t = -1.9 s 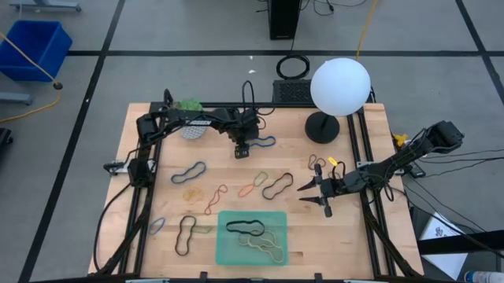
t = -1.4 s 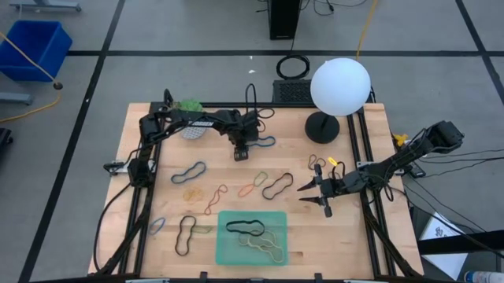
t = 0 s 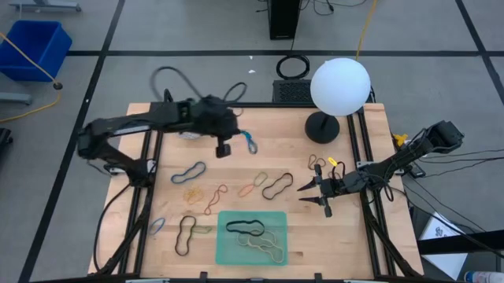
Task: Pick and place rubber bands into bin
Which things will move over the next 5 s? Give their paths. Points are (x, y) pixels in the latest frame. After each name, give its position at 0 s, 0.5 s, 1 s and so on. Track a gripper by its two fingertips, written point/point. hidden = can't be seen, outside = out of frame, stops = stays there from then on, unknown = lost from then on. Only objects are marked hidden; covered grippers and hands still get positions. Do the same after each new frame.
blue rubber band: (249, 141) (248, 174) (252, 213) (256, 238) (257, 244) (256, 242) (254, 240) (248, 236) stops
robot's left gripper: (240, 132)/(240, 132) (241, 163)/(241, 164) (246, 215)/(246, 216) (248, 232)/(248, 232) (246, 235)/(246, 236) (246, 235)/(246, 236) (247, 231)/(246, 236) (241, 212)/(237, 224) (221, 180)/(217, 194) (201, 164)/(200, 177) (197, 166)/(195, 178)
robot's right gripper: (299, 199)/(297, 191) (299, 199)/(297, 191) (299, 199)/(297, 191) (299, 199)/(297, 191) (299, 199)/(297, 191) (299, 199)/(297, 191) (299, 199)/(297, 191) (298, 199)/(297, 191) (300, 189)/(299, 180) (287, 180)/(287, 171) (284, 172)/(285, 166)

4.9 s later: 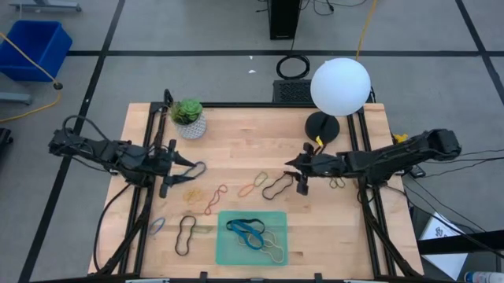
black rubber band: (277, 186) (277, 186) (277, 186) (278, 181) (273, 179) (264, 196) (261, 224) (257, 233) (253, 241) (253, 240) (252, 236)
robot's right gripper: (284, 171)/(285, 164) (286, 175)/(287, 170) (287, 175)/(288, 172) (286, 172)/(286, 172) (274, 157)/(274, 157) (264, 176)/(264, 175) (252, 219)/(252, 219) (248, 225)/(248, 224) (252, 227)/(252, 226) (252, 229)/(252, 223) (259, 226)/(257, 215)

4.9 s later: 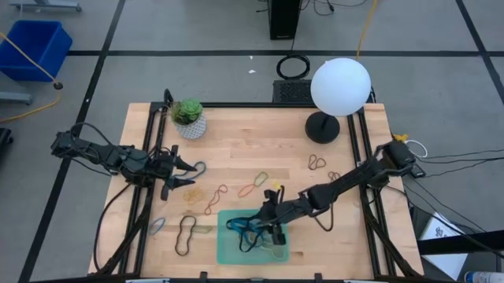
robot's left gripper: (198, 171)/(196, 182) (198, 171)/(197, 182) (200, 160)/(204, 170) (194, 160)/(200, 168) (195, 165)/(201, 172) stops
robot's right gripper: (256, 228)/(254, 218) (280, 213)/(278, 203) (288, 201)/(286, 191) (286, 197)/(285, 187) stops

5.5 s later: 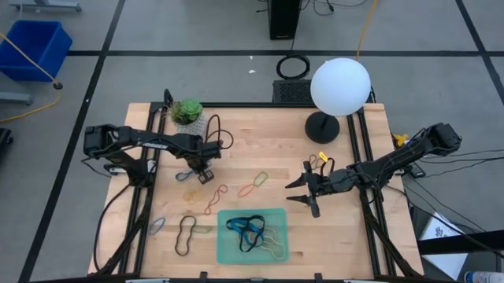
blue rubber band: (189, 172) (208, 181) (241, 203) (247, 228) (246, 230) (244, 227) (242, 224) stops
robot's left gripper: (200, 168)/(201, 169) (217, 172)/(217, 172) (241, 205)/(241, 205) (248, 227)/(248, 227) (248, 232)/(248, 232) (249, 224)/(249, 232) (247, 210)/(244, 223) (231, 188)/(227, 203) (215, 183)/(210, 197) (214, 179)/(211, 193) (215, 179)/(212, 194)
robot's right gripper: (287, 197)/(285, 188) (287, 197)/(286, 188) (287, 197)/(285, 188) (289, 198)/(288, 189) (290, 197)/(289, 188) (290, 197)/(288, 187) (290, 196)/(288, 187) (283, 189)/(283, 180) (269, 168)/(270, 160) (263, 170)/(264, 163) (264, 174)/(265, 168)

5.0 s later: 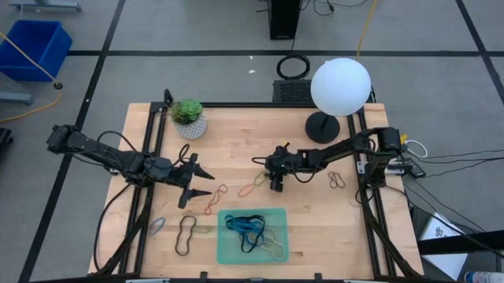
green rubber band: (261, 179) (261, 179) (262, 179) (262, 181) (271, 198) (275, 223) (274, 233) (272, 230) (272, 225) stops
robot's left gripper: (215, 179)/(212, 194) (215, 179)/(212, 193) (215, 179)/(212, 193) (215, 179)/(212, 193) (215, 179)/(212, 193) (215, 179)/(212, 193) (215, 179)/(212, 193) (215, 180)/(212, 194) (215, 178)/(213, 191) (216, 170)/(216, 183) (235, 172)/(236, 185)
robot's right gripper: (264, 174)/(265, 168) (265, 175)/(266, 170) (265, 172)/(265, 172) (261, 171)/(261, 171) (271, 189)/(271, 189) (272, 217)/(272, 217) (272, 223)/(272, 223) (273, 225)/(272, 222) (276, 223)/(273, 215) (288, 209)/(286, 201) (285, 193)/(285, 185)

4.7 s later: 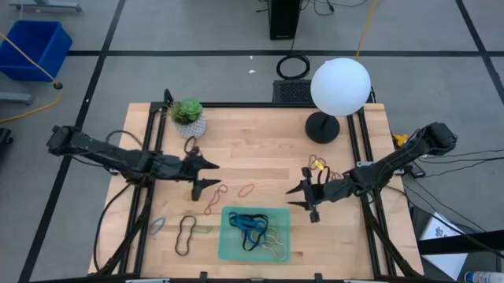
orange rubber band: (247, 190) (247, 190) (247, 190) (247, 190) (247, 189) hidden hidden hidden (248, 225) stops
robot's left gripper: (220, 168)/(221, 181) (246, 175)/(245, 188) (250, 176)/(250, 188) (249, 180)/(248, 192) (248, 184)/(248, 192) (248, 186)/(248, 186) (246, 172)/(246, 172) (247, 201)/(246, 201) (249, 224)/(249, 225) (251, 222)/(251, 224) (252, 216)/(250, 224)
robot's right gripper: (287, 202)/(286, 194) (286, 190)/(286, 182) (287, 186)/(287, 179) stops

